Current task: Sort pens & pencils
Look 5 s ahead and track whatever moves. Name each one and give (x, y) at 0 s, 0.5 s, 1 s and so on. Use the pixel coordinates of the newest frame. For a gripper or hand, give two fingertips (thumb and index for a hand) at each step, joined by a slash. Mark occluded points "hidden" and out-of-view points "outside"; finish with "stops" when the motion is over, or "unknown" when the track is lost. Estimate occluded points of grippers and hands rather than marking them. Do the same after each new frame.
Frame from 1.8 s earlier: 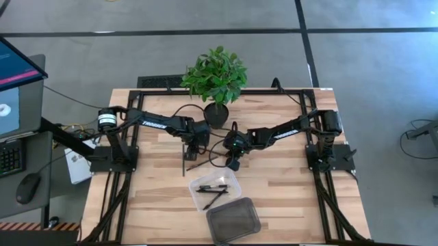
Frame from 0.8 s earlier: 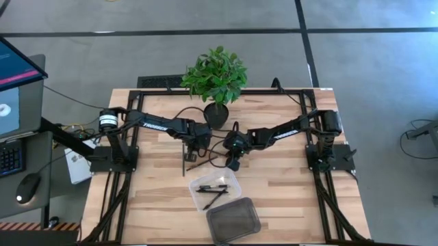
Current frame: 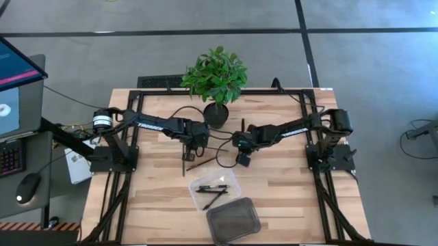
red pencil: (211, 148) (214, 143) (214, 157) (227, 178) (240, 199) (237, 208) (231, 214) stops
robot's left gripper: (198, 146)/(198, 146) (199, 142)/(199, 142) (201, 158)/(201, 158) (211, 185)/(211, 185) (224, 204)/(224, 204) (224, 222)/(224, 222) (221, 229)/(221, 229) (220, 223)/(221, 225) (222, 214)/(224, 223) (199, 162)/(201, 171) (192, 138)/(193, 147)
robot's right gripper: (240, 149)/(241, 147) (259, 144)/(260, 142) (264, 143)/(265, 141) (269, 150)/(271, 148) (269, 153)/(270, 151) (280, 155)/(281, 153) (286, 156)/(287, 154) (286, 156)/(287, 154) (286, 157)/(286, 154) (279, 157)/(280, 155) (275, 157)/(276, 155)

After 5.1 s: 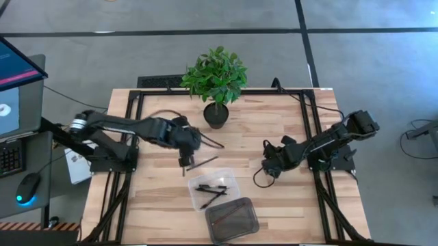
human hand: outside outside outside (332, 23)/(335, 27) (335, 48)/(338, 53) (384, 153)/(395, 159) outside outside outside outside outside
robot's left gripper: (192, 139)/(194, 147) (181, 143)/(182, 151) (183, 146)/(183, 153) (183, 144)/(183, 151) (183, 148)/(179, 153) (188, 149)/(184, 152) (188, 150)/(184, 153) (186, 151)/(181, 153) (185, 153)/(180, 155) (185, 156)/(180, 158) (182, 157)/(180, 158)
robot's right gripper: (275, 156)/(276, 154) (263, 147)/(263, 145) (257, 140)/(257, 139) stops

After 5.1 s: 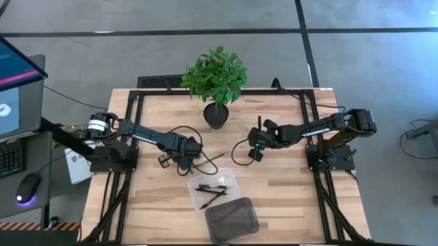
green pencil: (186, 158) (188, 156) (188, 155) (189, 153) (197, 159) (211, 170) (222, 189) (231, 212) (231, 218) (228, 218) (227, 218)
robot's left gripper: (182, 157)/(181, 158) (181, 158)/(181, 158) (181, 158)/(181, 158) (183, 157)/(183, 157) (184, 149)/(184, 149) (207, 166)/(207, 166) (218, 192)/(218, 193) (230, 217)/(230, 217) (224, 219)/(224, 219) stops
robot's right gripper: (253, 140)/(254, 138) (253, 140)/(254, 138) (253, 140)/(254, 138) (253, 140)/(254, 138) (253, 140)/(254, 138) (254, 140)/(255, 139) (253, 142)/(253, 140) (256, 150)/(257, 148) (278, 150)/(279, 148) stops

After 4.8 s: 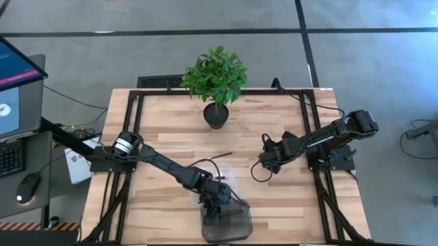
robot's left gripper: (221, 218)/(221, 218) (222, 218)/(222, 218) (222, 219)/(222, 219) (222, 221)/(221, 225) (221, 208)/(217, 215) (207, 142)/(206, 151) (191, 129)/(191, 136) (191, 127)/(188, 134) (187, 126)/(184, 133) (186, 136)/(183, 142) (188, 137)/(186, 144)
robot's right gripper: (277, 152)/(278, 150) (276, 152)/(277, 150) (276, 152)/(277, 150) (276, 152)/(277, 150) (277, 152)/(278, 150) (274, 150)/(275, 148) (272, 147)/(273, 145) (266, 147)/(267, 145) (246, 154)/(247, 152) (242, 152)/(243, 151) (242, 151)/(242, 149)

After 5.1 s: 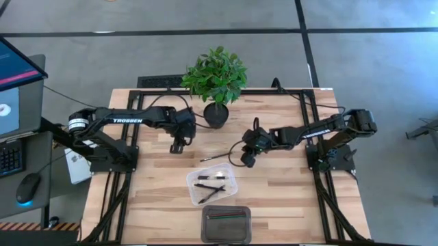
robot's left gripper: (189, 136)/(188, 143) (202, 140)/(201, 148) (205, 149)/(203, 156) (205, 154)/(204, 161) (204, 150)/(203, 157) (202, 154)/(201, 161) (203, 155)/(202, 160) (202, 156)/(202, 159) stops

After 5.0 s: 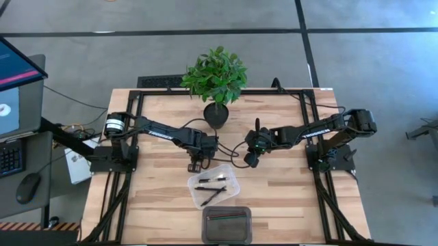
dark brown pencil: (215, 159) (215, 159) (212, 158) (204, 157) stops
robot's left gripper: (200, 158)/(200, 158) (200, 158)/(200, 158) (197, 156)/(197, 156) (185, 156)/(185, 156) (186, 156)/(186, 158) (189, 153)/(188, 158) (190, 154)/(189, 159) stops

